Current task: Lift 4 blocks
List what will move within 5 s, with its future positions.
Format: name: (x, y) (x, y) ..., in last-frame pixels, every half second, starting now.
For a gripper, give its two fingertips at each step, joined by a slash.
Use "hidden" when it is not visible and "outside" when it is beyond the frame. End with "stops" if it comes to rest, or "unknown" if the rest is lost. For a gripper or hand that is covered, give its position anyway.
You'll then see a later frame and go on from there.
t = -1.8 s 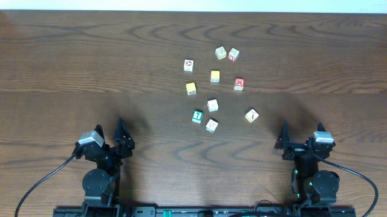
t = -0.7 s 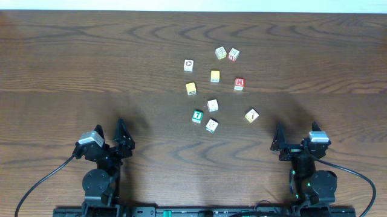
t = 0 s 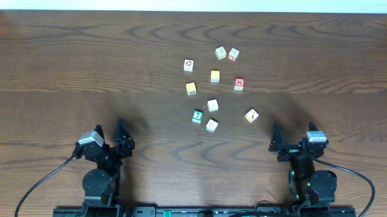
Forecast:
white block with small hammer picture: (252, 116) (252, 116) (252, 116) (252, 116) (252, 116) (252, 116) (252, 116) hidden hidden hidden (239, 126)
robot's right gripper: (275, 123)/(308, 122) (263, 127)/(292, 117) (258, 131)/(287, 117) (254, 110)/(282, 108) (243, 112)/(270, 110) (236, 126)/(260, 118) (243, 118)/(263, 109) (244, 122)/(261, 114) (247, 120)/(256, 116) (249, 123)/(255, 122) (230, 127)/(237, 125)

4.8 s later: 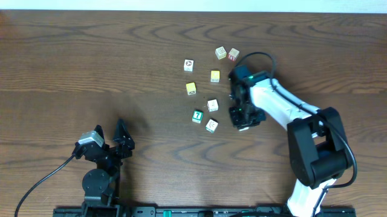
white block with small hammer picture: (243, 125) (234, 127) (228, 128) stops
red letter M block: hidden hidden (239, 84) (239, 84) (239, 84) (239, 84) (235, 86) (232, 88) (229, 90) (230, 91) (231, 92)
robot's right gripper: (239, 127)/(246, 126) (224, 129)/(231, 128) (223, 128)/(237, 128) (223, 122)/(236, 121) (223, 122)/(235, 119) (216, 115)/(232, 111) (222, 72)/(244, 72) (226, 77)/(244, 80) (226, 83)/(240, 86) (226, 93)/(238, 95) (227, 92)/(240, 92)

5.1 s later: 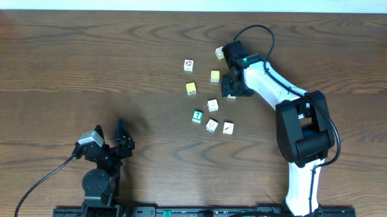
robot's right gripper: (227, 91)/(241, 92) (231, 88)/(238, 88) (244, 101)/(251, 100) (263, 115)/(272, 114) (276, 144)/(284, 146) (256, 135)/(263, 136) (245, 132)/(252, 133) (240, 126)/(247, 126) (239, 126)/(246, 126) (238, 126)/(244, 126) (235, 126)/(246, 127)

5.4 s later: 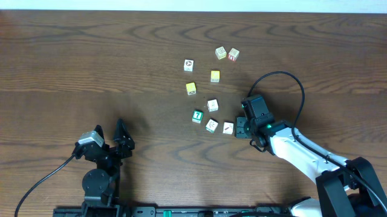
robot's right gripper: (236, 124)/(250, 125) (234, 114)/(249, 114) (221, 117)/(229, 114) (201, 106)/(209, 104) (190, 99)/(190, 99) (197, 107)/(197, 107) (200, 110)/(200, 110) (200, 113)/(200, 113) (195, 106)/(195, 106) (191, 116)/(191, 116) (193, 120)/(193, 120)

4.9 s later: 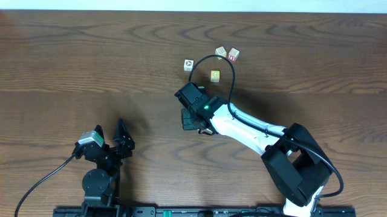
robot's right gripper: (193, 120)/(193, 120) (192, 114)/(192, 114) (195, 115)/(195, 115) (191, 122)/(191, 122) (195, 122)/(195, 122) (197, 120)/(197, 120) (199, 122)/(199, 122) (202, 124)/(202, 124) (204, 126)/(204, 126) (202, 127)/(202, 127) (206, 127)/(206, 127)

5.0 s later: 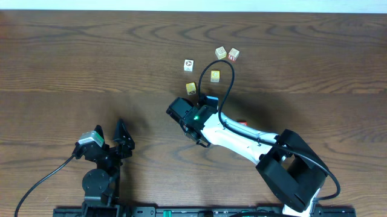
robot's right gripper: (206, 127)/(206, 127) (208, 130)/(208, 130) (208, 130)/(208, 130) (199, 126)/(199, 126) (208, 115)/(208, 115) (212, 117)/(212, 117) (214, 119)/(214, 119) (203, 113)/(203, 113) (231, 94)/(231, 94) (280, 117)/(280, 117) (269, 129)/(269, 129)

